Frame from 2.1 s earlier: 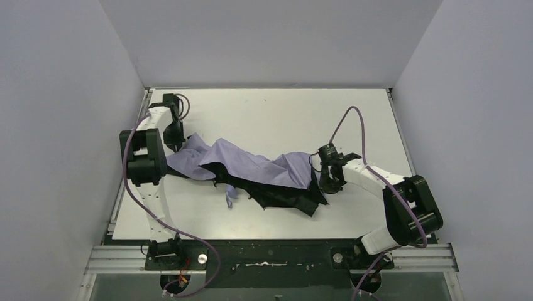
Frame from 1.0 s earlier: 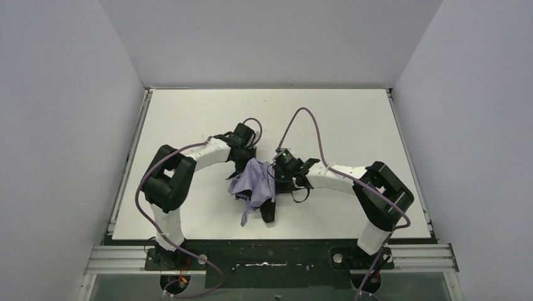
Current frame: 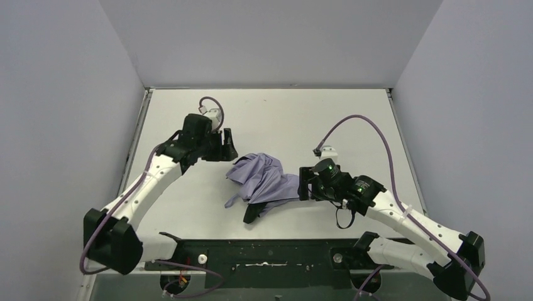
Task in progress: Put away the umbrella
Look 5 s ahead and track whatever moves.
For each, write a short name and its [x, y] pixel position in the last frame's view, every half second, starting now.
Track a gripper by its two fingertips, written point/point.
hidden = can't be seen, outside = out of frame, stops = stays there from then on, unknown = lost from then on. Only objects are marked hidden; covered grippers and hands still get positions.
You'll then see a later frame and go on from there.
lavender and black folding umbrella: [262, 183] [262, 183] [263, 183] [266, 180] [274, 171] [276, 169] [276, 169] [277, 168] [278, 166] [282, 165] [283, 170]
robot's left gripper: [224, 155]/[237, 155] [227, 201]/[240, 204] [236, 203]/[248, 206] [240, 184]/[252, 187] [251, 157]/[262, 161] [234, 168]/[248, 171] [231, 178]/[245, 182] [234, 181]/[248, 184] [236, 183]/[250, 188] [240, 183]/[255, 190] [266, 192]/[280, 203]
robot's right gripper: [300, 191]/[319, 190] [301, 192]/[319, 192] [298, 195]/[316, 195] [291, 191]/[306, 192] [294, 188]/[309, 192] [305, 183]/[322, 185] [299, 183]/[314, 185] [301, 189]/[303, 189] [298, 150]/[298, 150] [295, 143]/[295, 143] [291, 166]/[292, 166]

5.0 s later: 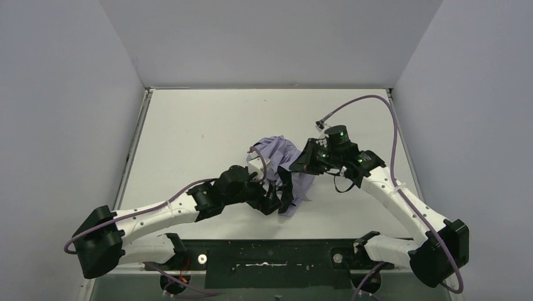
lavender and black folding umbrella: [283, 170] [283, 170] [281, 170] [275, 168] [275, 168] [275, 168] [275, 165] [274, 157] [274, 156] [276, 162] [279, 167]
robot's left gripper: [267, 192]/[282, 203] [274, 197]/[288, 207] [273, 196]/[273, 196] [254, 181]/[255, 182] [248, 198]/[249, 199] [253, 200]/[260, 203] [244, 193]/[259, 203] [259, 197]/[274, 210] [260, 191]/[272, 200] [277, 204]/[277, 204] [280, 209]/[286, 216]
robot's right gripper: [291, 168]/[291, 168] [288, 165]/[288, 165] [290, 167]/[291, 167] [289, 167]/[289, 167] [284, 145]/[284, 145] [280, 135]/[280, 136] [277, 119]/[278, 119] [275, 114]/[275, 114] [276, 114]/[276, 114] [281, 129]/[281, 129] [290, 160]/[291, 161]

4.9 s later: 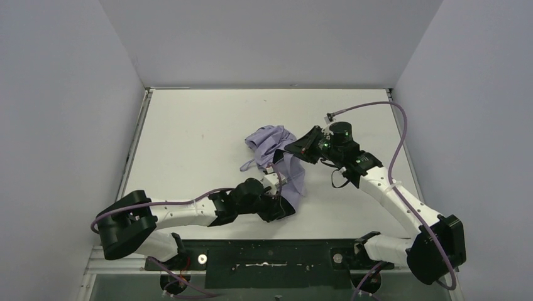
robot's left gripper: [284, 211]/[285, 213] [261, 194]/[272, 203] [257, 195]/[269, 202] [254, 180]/[264, 183] [226, 160]/[236, 162] [231, 166]/[234, 166] [246, 168]/[249, 168] [239, 162]/[244, 162] [233, 181]/[241, 182] [225, 191]/[232, 191] [225, 195]/[232, 195]
robot's right gripper: [286, 148]/[286, 148] [302, 179]/[311, 182] [312, 175]/[328, 176] [313, 171]/[330, 171] [308, 153]/[327, 150] [310, 144]/[324, 144] [295, 152]/[307, 151] [293, 162]/[307, 161] [285, 171]/[300, 163] [255, 197]/[264, 175] [255, 186]/[256, 162]

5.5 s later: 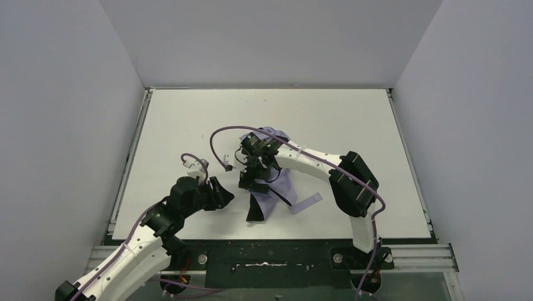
robot's left gripper: [226, 196]/[233, 196] [230, 197]/[238, 197] [241, 201]/[256, 209] [243, 196]/[258, 211] [243, 190]/[257, 204] [250, 196]/[253, 198] [265, 198]/[265, 198] [275, 220]/[275, 220] [264, 214]/[273, 227] [240, 209]/[254, 219] [243, 205]/[258, 213]
robot's right gripper: [257, 189]/[259, 168] [261, 174]/[262, 168] [263, 166]/[263, 166] [265, 167]/[265, 167] [265, 168]/[265, 168] [265, 168]/[265, 168] [265, 168]/[265, 168] [267, 171]/[267, 171] [265, 173]/[265, 172] [256, 183]/[257, 169] [277, 178]/[288, 170]

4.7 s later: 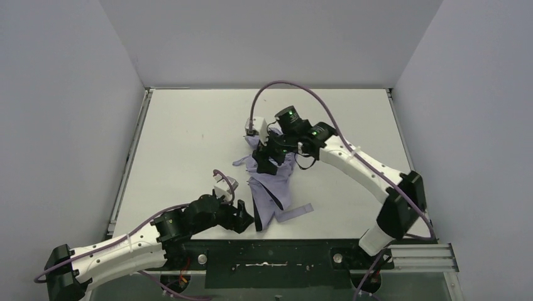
robot's left gripper: [239, 211]/[254, 219] [252, 201]/[267, 209] [257, 201]/[272, 209] [256, 198]/[271, 207] [260, 196]/[275, 207] [269, 191]/[286, 201] [276, 187]/[291, 192] [283, 182]/[295, 186] [283, 178]/[287, 179] [284, 188]/[284, 188] [271, 213]/[271, 213]
robot's right gripper: [257, 171]/[261, 156] [291, 184]/[308, 182] [282, 190]/[296, 196] [275, 190]/[283, 196] [277, 175]/[277, 175] [280, 165]/[280, 165] [283, 167]/[283, 167] [282, 166]/[282, 166] [282, 166]/[282, 166] [281, 164]/[283, 166] [284, 171]/[292, 175]

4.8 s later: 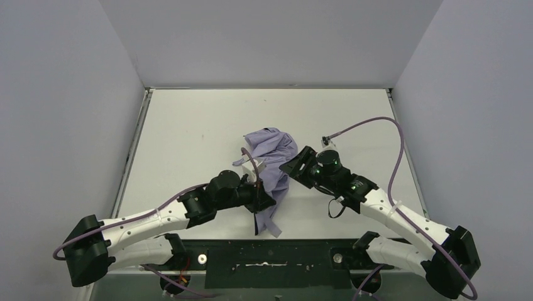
robot's left gripper: [276, 202]/[276, 202] [265, 225]/[265, 225] [263, 238]/[263, 238] [264, 247]/[264, 247] [266, 236]/[266, 236] [275, 231]/[275, 231] [269, 239]/[270, 239] [271, 244]/[274, 246] [257, 238]/[259, 240] [245, 218]/[250, 219] [248, 218]/[250, 219]
robot's right gripper: [281, 167]/[289, 173] [277, 173]/[278, 173] [259, 192]/[259, 192] [267, 194]/[267, 194] [272, 182]/[273, 182] [266, 169]/[269, 170] [260, 180]/[261, 180] [262, 197]/[263, 197] [260, 195]/[262, 195] [260, 194]/[264, 194] [283, 205]/[285, 205]

